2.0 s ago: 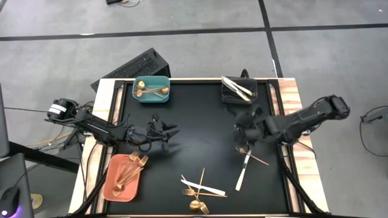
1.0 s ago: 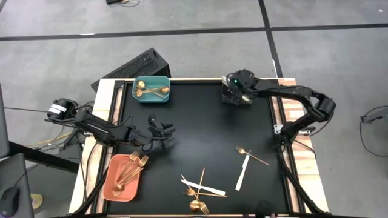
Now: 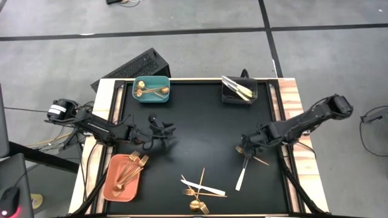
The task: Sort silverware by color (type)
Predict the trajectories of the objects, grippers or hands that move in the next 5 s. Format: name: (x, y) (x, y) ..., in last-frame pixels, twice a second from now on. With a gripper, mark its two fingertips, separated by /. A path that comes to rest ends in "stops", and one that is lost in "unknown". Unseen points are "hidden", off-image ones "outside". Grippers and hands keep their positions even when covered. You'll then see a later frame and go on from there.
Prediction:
gold fork: (251, 156) (251, 156) (248, 154) (239, 151) (238, 150) (238, 150) (238, 150) (234, 146) (217, 134) (200, 129) (191, 129)
cream-handled knife: (243, 170) (243, 170) (239, 168) (232, 162) stops
left gripper: (174, 124)/(176, 128) (175, 124)/(177, 128) (174, 122)/(176, 126) (170, 117)/(173, 121) (164, 112)/(166, 116) (160, 112)/(163, 117) (162, 116)/(164, 120) (165, 117)/(168, 121) (169, 119)/(172, 123) (175, 118)/(177, 125) (174, 115)/(178, 120)
right gripper: (243, 154)/(249, 149) (243, 158)/(248, 152) (239, 159)/(243, 151) (229, 154)/(230, 145) (219, 146)/(222, 139) (225, 149)/(228, 142) (231, 153)/(236, 147) (228, 143)/(230, 141) (209, 128)/(210, 126) (193, 124)/(194, 123) (184, 122)/(185, 121)

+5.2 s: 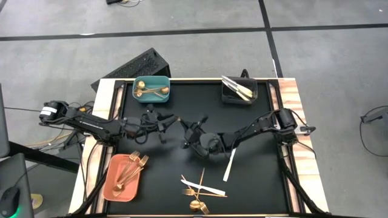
gold fork: (187, 128) (177, 124) (145, 144) (135, 160) (132, 173) (132, 176) stops
cream-handled knife: (203, 188) (203, 188) (203, 188) (203, 188) (203, 188) (203, 188) (203, 188) (203, 188) (202, 188) (204, 179) (210, 166)
left gripper: (174, 114)/(178, 119) (175, 116)/(175, 118) (146, 134)/(147, 136) (136, 148)/(138, 150) (132, 160)/(135, 162) (155, 148)/(156, 153) (172, 138)/(172, 145) (176, 134)/(177, 141) (175, 134)/(176, 140) (173, 132)/(175, 139) (172, 130)/(174, 137)
right gripper: (180, 122)/(181, 120) (181, 128)/(182, 123) (188, 125)/(190, 120) (196, 131)/(198, 127) (203, 141)/(205, 136) (206, 154)/(209, 149) (208, 168)/(211, 162) (205, 184)/(208, 178) (201, 190)/(203, 186) (202, 179)/(204, 178) (207, 168)/(210, 166)

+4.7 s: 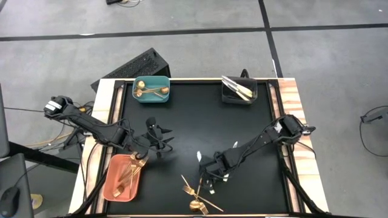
cream-handled knife: (230, 162) (230, 162) (234, 162) (239, 163) stops
cream-handled knife: (206, 173) (213, 162) (217, 156) (218, 145) (219, 116) (232, 92) (236, 90) stops
left gripper: (172, 130)/(175, 137) (171, 130)/(174, 137) (171, 130)/(173, 137) (171, 129)/(173, 136) (170, 129)/(173, 136) (169, 125)/(172, 131) (170, 121)/(173, 127) stops
right gripper: (203, 173)/(206, 171) (209, 164)/(213, 162) (214, 159)/(217, 156) (215, 146)/(217, 144) (217, 116)/(219, 114) (230, 94)/(232, 91) (234, 94)/(238, 89) (233, 108)/(238, 102) (229, 131)/(233, 126) (213, 155)/(212, 151) (203, 167)/(199, 162)

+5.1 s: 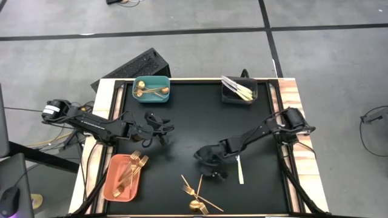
gold spoon: (198, 192) (197, 193) (191, 179) (196, 144) (194, 133) (193, 123) (190, 119) (191, 118) (193, 122) stops
gold fork: (202, 199) (201, 200) (192, 188) (189, 154) stops
left gripper: (171, 120)/(174, 126) (171, 120)/(174, 126) (171, 120)/(174, 126) (171, 120)/(174, 126) (173, 118)/(176, 124) (175, 117)/(178, 123) (174, 115)/(178, 120) (173, 115)/(178, 120) (175, 121)/(178, 126) (179, 124)/(180, 130) (173, 116)/(175, 124)
right gripper: (201, 170)/(196, 164) (203, 176)/(199, 175) (200, 174)/(198, 172) (203, 144)/(202, 141) (202, 135)/(202, 133) (201, 126)/(202, 124) (199, 122)/(200, 120) (200, 120)/(201, 119) (202, 122)/(203, 119) stops

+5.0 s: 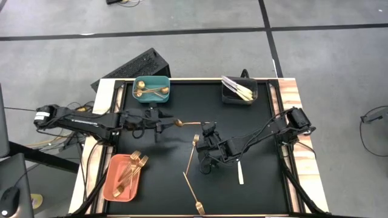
gold spoon: (193, 124) (191, 123) (188, 125) (184, 123) (171, 111) (159, 98) (152, 91) stops
left gripper: (173, 116)/(175, 124) (170, 115)/(171, 128) (171, 123)/(171, 134) (169, 127)/(169, 130) (160, 112)/(160, 115) (150, 98)/(150, 100) (145, 89)/(146, 92) (146, 91)/(148, 95) (147, 92)/(151, 97) (151, 99)/(154, 106) (157, 112)/(159, 119)
right gripper: (201, 124)/(202, 122) (199, 124)/(200, 121) (196, 126)/(198, 123) (195, 128)/(199, 124) (195, 133)/(199, 130) (194, 138)/(200, 137) (194, 142)/(200, 141) (193, 144)/(199, 143) (192, 146)/(199, 145) stops

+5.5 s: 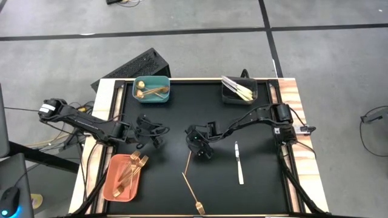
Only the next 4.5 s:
gold fork: (190, 154) (189, 155) (187, 150) (184, 144) (184, 143) (175, 143) (165, 143) (155, 143) (155, 144) (157, 146)
left gripper: (162, 124)/(164, 132) (163, 125)/(164, 132) (163, 126)/(165, 133) (176, 136)/(177, 143) (179, 140)/(180, 146) (172, 141)/(173, 146) (163, 142)/(164, 145) (154, 143)/(155, 145) stops
right gripper: (189, 147)/(196, 147) (190, 147)/(195, 148) (192, 146)/(193, 145) (189, 144)/(189, 142) (188, 144)/(188, 142) (183, 143)/(183, 139) (176, 140)/(177, 136) (170, 138)/(170, 133) (169, 136)/(169, 132) (170, 134)/(170, 132)

